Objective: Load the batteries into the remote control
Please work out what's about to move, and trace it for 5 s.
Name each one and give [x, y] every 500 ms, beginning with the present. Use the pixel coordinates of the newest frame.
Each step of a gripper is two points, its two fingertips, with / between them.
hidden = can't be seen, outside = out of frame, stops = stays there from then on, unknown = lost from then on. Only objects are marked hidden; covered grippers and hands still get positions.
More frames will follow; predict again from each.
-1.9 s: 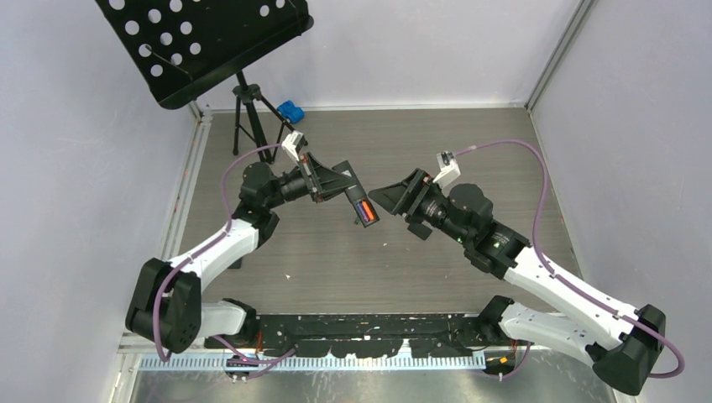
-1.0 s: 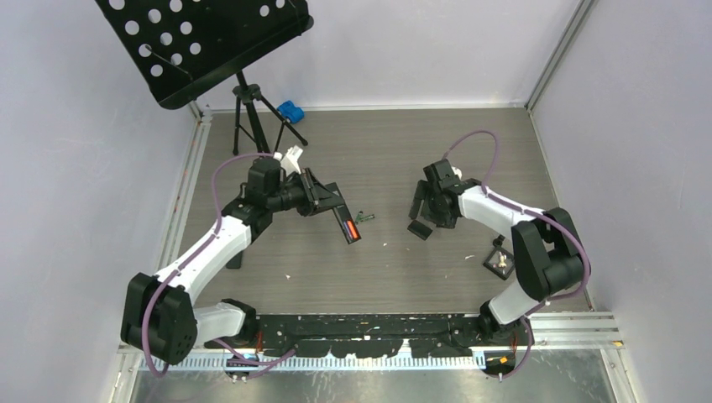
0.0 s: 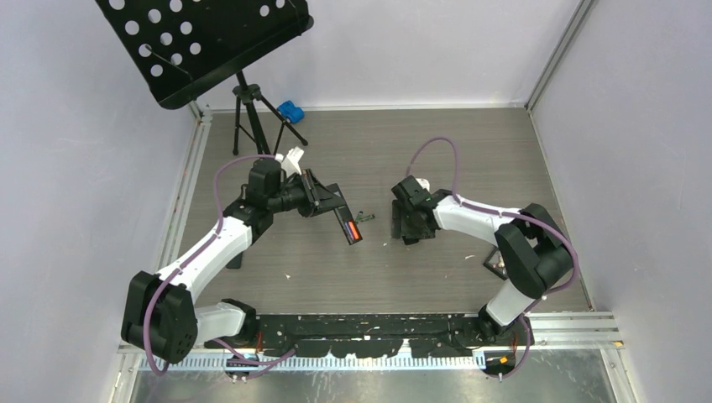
small black battery cover: [411, 233] [410, 234] [402, 234] [382, 232] [363, 230] [353, 230] [352, 229] [351, 229] [352, 229] [367, 252] [386, 294]
robot's right gripper: [399, 236]/[420, 236] [402, 237]/[416, 236] [395, 229]/[408, 228] [363, 233]/[375, 228] [354, 236]/[365, 231] [349, 239]/[360, 234] [347, 238]/[359, 233] [345, 237]/[358, 232] [345, 236]/[359, 230] [342, 232]/[364, 225] [341, 223]/[366, 218]

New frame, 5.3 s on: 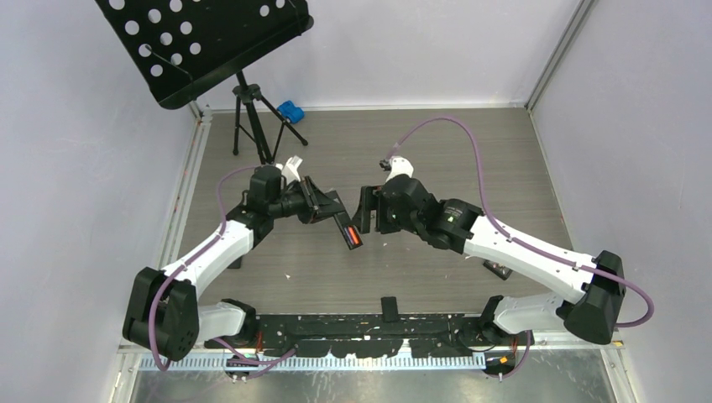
small black battery cover: [389, 308] [389, 308] [389, 308] [382, 293] [370, 266] [358, 242] hidden hidden hidden hidden [375, 281]
robot's right gripper: [354, 220]/[380, 217] [377, 278]/[403, 273] [381, 312]/[405, 307] [388, 314]/[402, 311] [361, 267]/[376, 262] [354, 242]/[368, 236] [348, 244]/[362, 237] [346, 241]/[360, 235] [347, 243]/[360, 237] [348, 255]/[363, 247] [346, 255]/[367, 244]

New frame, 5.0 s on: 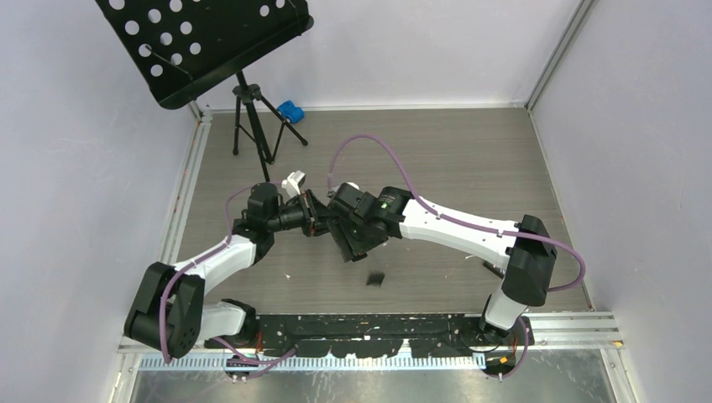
black remote control with batteries: [342, 232] [335, 237] [321, 238] [314, 239] [314, 239] [315, 239] [317, 214] [319, 188] stops
small black battery cover: [375, 278] [374, 308] [374, 314] hidden hidden hidden hidden [336, 186] [335, 183] [333, 181] [338, 184]
robot's left gripper: [346, 222]/[347, 220] [335, 227]/[336, 225] [318, 233]/[320, 231] [309, 232]/[311, 230] [308, 231]/[310, 229] [310, 230]/[312, 228] [317, 191]/[318, 189] [313, 174]/[313, 172] stops
robot's right gripper: [346, 256]/[367, 245] [360, 257]/[383, 247] [365, 312]/[374, 302] [362, 327]/[369, 316] [372, 328]/[376, 321] [372, 305]/[372, 305] [358, 201]/[358, 201] [325, 180]/[325, 180] [323, 174]/[323, 174] [322, 172]/[322, 172] [327, 177]/[327, 177]

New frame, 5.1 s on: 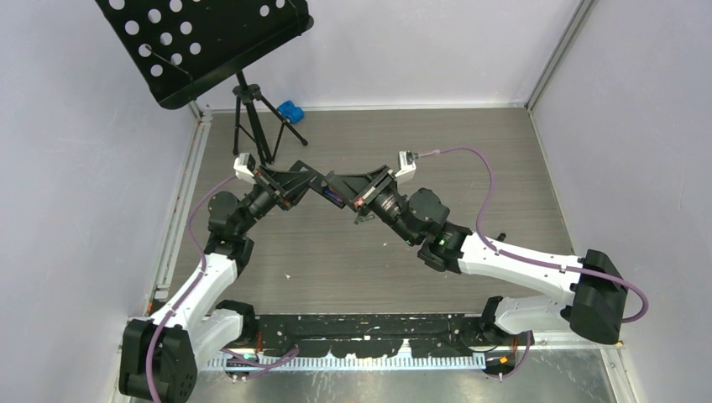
black remote control with batteries: [319, 185] [319, 184] [318, 182] [318, 180] [319, 182] [320, 184] [320, 185] [319, 185] [315, 181] [309, 176] [303, 173]
small black battery cover: [338, 185] [338, 183] [340, 183] [336, 186] [333, 189] [333, 193] [334, 194] [333, 193] [329, 189] [322, 185] [315, 184]
robot's left gripper: [314, 174]/[313, 171] [314, 174]/[313, 171] [313, 171]/[311, 169] [312, 171]/[311, 168] [313, 173]/[312, 171] [314, 175]/[313, 172] [314, 175]/[313, 173] [313, 176]/[313, 173] [311, 172]/[310, 170] [303, 165]/[302, 163] [301, 162]/[300, 159]
robot's right gripper: [327, 177]/[327, 177] [328, 175]/[328, 175] [333, 175]/[333, 178] [338, 181]/[340, 186] [343, 187]/[346, 192] [345, 193]/[348, 198] [345, 194]/[349, 200] [337, 195]/[341, 200] [337, 192]/[339, 196] [324, 185]/[326, 189] [315, 188]/[317, 190]

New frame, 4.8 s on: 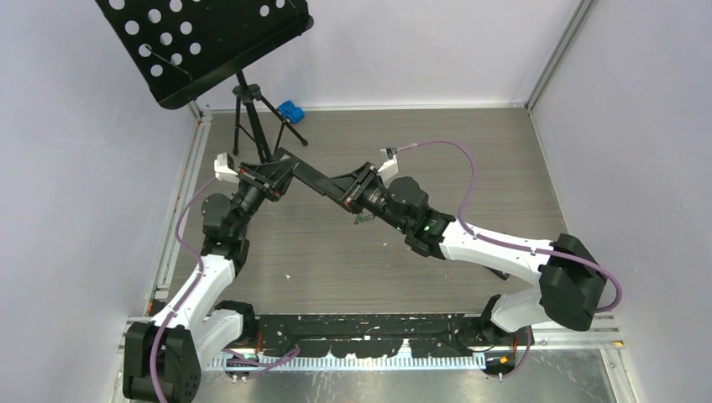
black remote control with batteries: [304, 173] [309, 177] [323, 186] [336, 195] [396, 195] [442, 199] [448, 204] stops
small black battery cover: [317, 181] [319, 190] [329, 200] [339, 211] hidden hidden hidden hidden hidden hidden hidden
plain black remote control: [237, 245] [237, 245] [237, 245] [237, 245] [237, 245] [237, 245] [237, 245] [237, 245] [240, 244] [253, 238] [261, 234]
robot's left gripper: [300, 162]/[299, 160] [320, 176]/[320, 175] [332, 193]/[332, 192] [332, 194]/[332, 193] [292, 211]/[314, 198] [254, 235]/[283, 219] [244, 240]/[273, 225] [228, 244]/[254, 225] [229, 243]/[252, 223] [247, 238]/[264, 226] [251, 236]/[259, 231]
robot's right gripper: [317, 184]/[319, 187] [330, 195]/[337, 200] [330, 222]/[338, 218] [327, 220]/[327, 219] [396, 193]/[400, 193] [454, 209]/[457, 209] [444, 210]/[456, 209] [424, 204]/[442, 206] [413, 209]/[431, 212] stops

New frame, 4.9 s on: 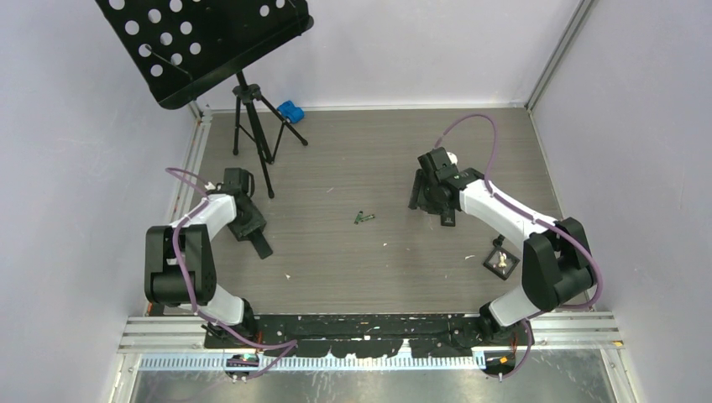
plain black remote control: [254, 237] [298, 214] [326, 195] [331, 184] [329, 186] [328, 192] [326, 199] [329, 195] [329, 184] [325, 179] [329, 186]
robot's left gripper: [250, 237]/[260, 230] [292, 218]/[300, 213] [332, 189]/[336, 186] [334, 180]/[335, 177] [318, 181]/[329, 176] [317, 194]/[326, 189] [324, 196]/[325, 195] [332, 188]/[333, 188] [329, 177]/[330, 176] [326, 169]/[326, 169] [326, 177]/[327, 176]
robot's right gripper: [413, 207]/[429, 211] [382, 206]/[399, 211] [335, 201]/[344, 203] [325, 205]/[328, 205] [320, 214]/[332, 209] [328, 224]/[340, 216] [324, 224]/[339, 214] [348, 217]/[370, 215] [343, 193]/[353, 205] [335, 191]/[338, 196] [344, 197]/[344, 198]

